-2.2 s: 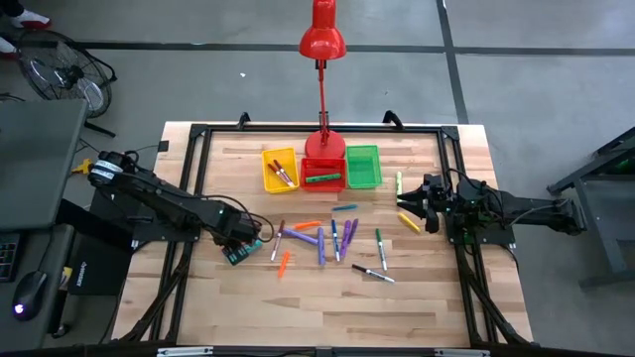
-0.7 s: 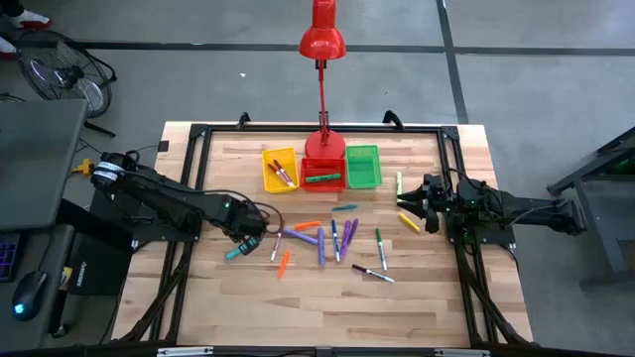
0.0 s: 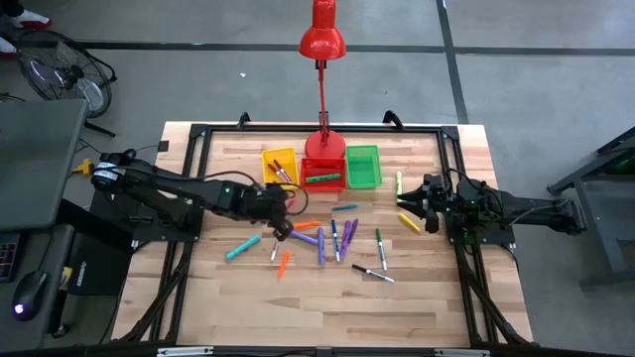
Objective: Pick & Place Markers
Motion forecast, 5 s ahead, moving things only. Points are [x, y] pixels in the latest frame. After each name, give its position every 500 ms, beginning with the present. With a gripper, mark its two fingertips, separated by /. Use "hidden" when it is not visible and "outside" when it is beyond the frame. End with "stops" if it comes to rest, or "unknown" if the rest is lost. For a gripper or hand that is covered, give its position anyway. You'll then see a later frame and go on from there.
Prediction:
red marker: [287, 206] [313, 203] [331, 199] [332, 196] stops
robot's left gripper: [288, 210]/[290, 212] [322, 201]/[323, 204] [331, 199]/[332, 202] [332, 199]/[333, 202] [331, 199]/[332, 201] [332, 200]/[333, 202] [332, 200]/[333, 203] [332, 200]/[333, 203] [332, 200]/[333, 203] [331, 198]/[334, 206] [314, 183]/[321, 196]
robot's right gripper: [397, 204]/[397, 198] [398, 193]/[399, 188] [395, 191]/[395, 185] [367, 195]/[366, 187] [338, 199]/[337, 190] [333, 198]/[332, 190] [333, 200]/[331, 191] [328, 200]/[326, 195] [326, 197]/[326, 195] [326, 197]/[326, 195] [327, 192]/[327, 190]

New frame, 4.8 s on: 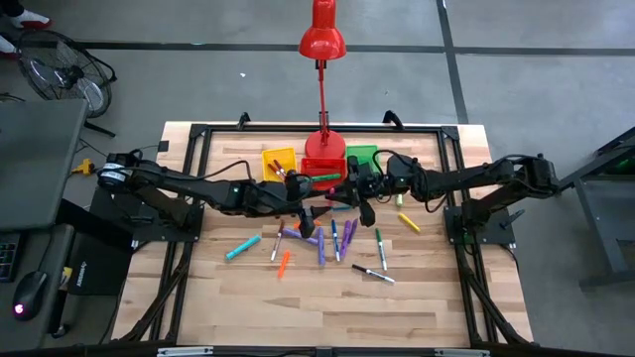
red marker: [331, 196] [336, 188] [349, 172] [357, 163] hidden hidden hidden hidden [361, 169] stops
robot's left gripper: [326, 191]/[331, 205] [287, 172]/[296, 184] [256, 161]/[267, 172] [250, 166]/[260, 175] [252, 162]/[259, 171] [252, 161]/[259, 169] [252, 161]/[259, 168] [252, 161]/[259, 169] [253, 162]/[260, 170] stops
robot's right gripper: [326, 195]/[326, 193] [331, 186]/[331, 184] [340, 169]/[340, 167] [358, 146]/[359, 145] [359, 152]/[361, 152] [362, 159]/[364, 158] [362, 162]/[365, 161] [360, 161]/[362, 160] [368, 160]/[370, 159] [395, 189]/[397, 187] [406, 213]/[408, 211]

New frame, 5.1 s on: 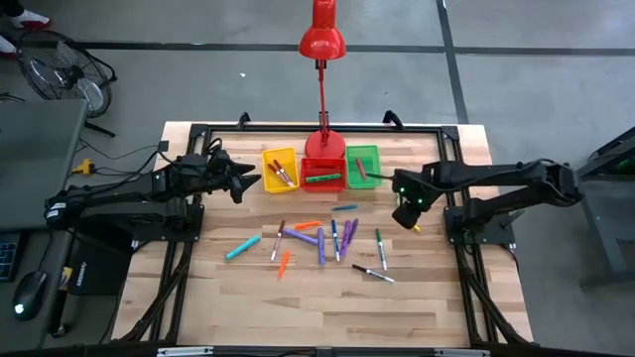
robot's right gripper: [406, 215]/[409, 212] [406, 223]/[412, 217] [405, 228]/[410, 222] [407, 226]/[409, 223] [405, 224]/[406, 223] [393, 225]/[394, 224] [374, 186]/[375, 185] [371, 152]/[373, 152] [360, 160]/[362, 160] [362, 162]/[363, 162] [366, 164]/[367, 164]

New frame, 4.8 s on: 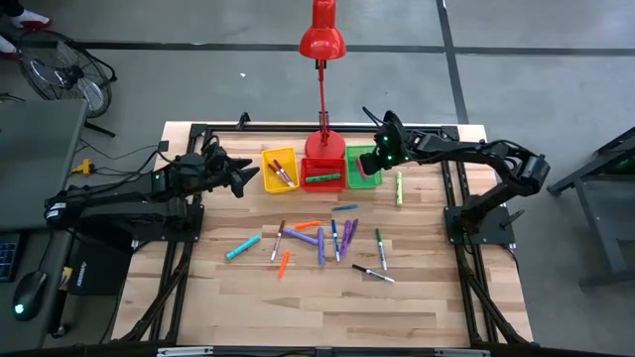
robot's right gripper: [365, 164]/[367, 163] [366, 166]/[368, 166] [365, 167]/[368, 166] [364, 168]/[368, 165] [371, 161]/[376, 158] [395, 177]/[400, 173] [403, 189]/[409, 187] [395, 188]/[401, 186] [393, 194]/[400, 193] [393, 199]/[400, 198] [397, 205]/[401, 204]

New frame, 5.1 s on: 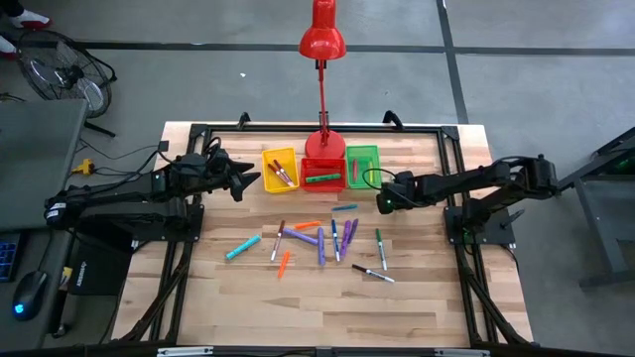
light green marker: hidden hidden [395, 191] [375, 183] [351, 174] [328, 170] [325, 167] [323, 170] [321, 174] stops
robot's right gripper: [398, 206]/[401, 205] [410, 212]/[414, 211] [399, 204]/[402, 203] [381, 199]/[383, 198] [358, 184]/[359, 181] [337, 177]/[338, 173] [336, 171]/[336, 167] [333, 177]/[333, 173] stops

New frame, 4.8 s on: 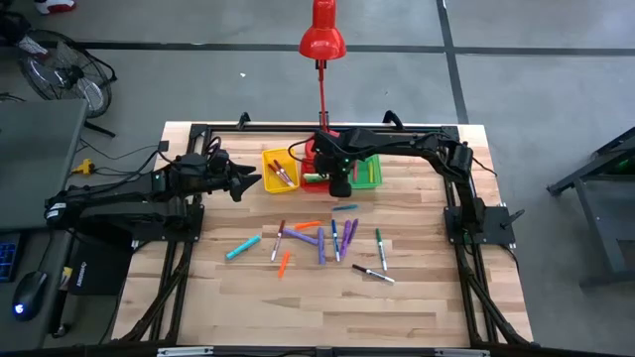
robot's left gripper: [256, 168]/[261, 175] [256, 168]/[261, 175] [256, 168]/[261, 175] [256, 168]/[261, 175] [258, 172]/[262, 179] [257, 190]/[263, 197] [240, 199]/[248, 208] [236, 225]/[245, 235] [235, 240]/[243, 252] stops
robot's right gripper: [332, 181]/[332, 177] [333, 181]/[333, 177] [330, 181]/[330, 175] [329, 178]/[329, 171] [337, 162]/[337, 153] [364, 155]/[364, 147] [375, 164]/[377, 156] [375, 164]/[376, 155] [377, 177]/[376, 167] stops

